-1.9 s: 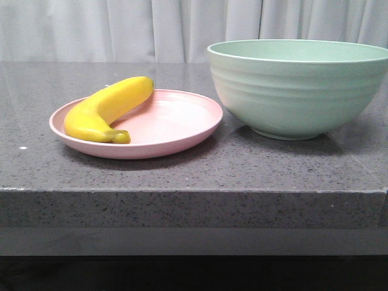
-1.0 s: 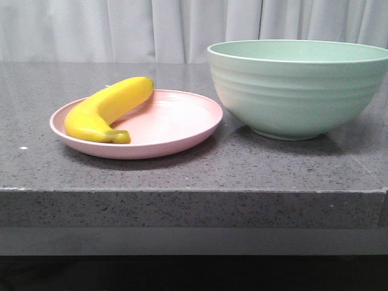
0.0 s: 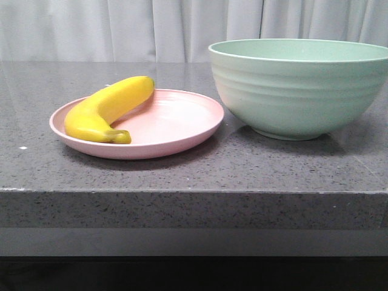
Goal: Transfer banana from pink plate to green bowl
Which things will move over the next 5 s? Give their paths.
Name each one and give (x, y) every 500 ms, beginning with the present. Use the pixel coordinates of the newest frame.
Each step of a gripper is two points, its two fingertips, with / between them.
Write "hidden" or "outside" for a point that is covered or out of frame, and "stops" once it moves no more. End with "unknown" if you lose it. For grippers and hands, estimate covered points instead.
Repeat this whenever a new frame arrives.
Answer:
yellow banana: (106, 109) (106, 109) (106, 109) (106, 109) (105, 108) (107, 106) (126, 86) (146, 18) (157, 1) (158, 1) (242, 2)
robot's left gripper: outside outside outside (54, 97)/(99, 94) (87, 143)/(129, 143) (93, 156)/(130, 157) (120, 126)/(139, 125) (170, 31)/(192, 26) (185, 31)/(209, 25) (185, 30)/(209, 24) (175, 31)/(218, 21)

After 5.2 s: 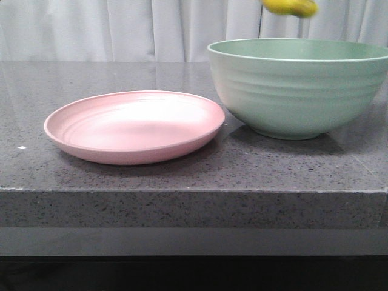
yellow banana: (288, 3) (280, 52) (278, 60) (274, 66) stops
robot's left gripper: (175, 31)/(218, 21) (175, 30)/(218, 21) (175, 30)/(218, 21) (178, 28)/(203, 23) outside outside outside outside outside outside outside
robot's right gripper: outside (308, 16)/(324, 26) (304, 22)/(322, 33) outside outside outside outside outside stops

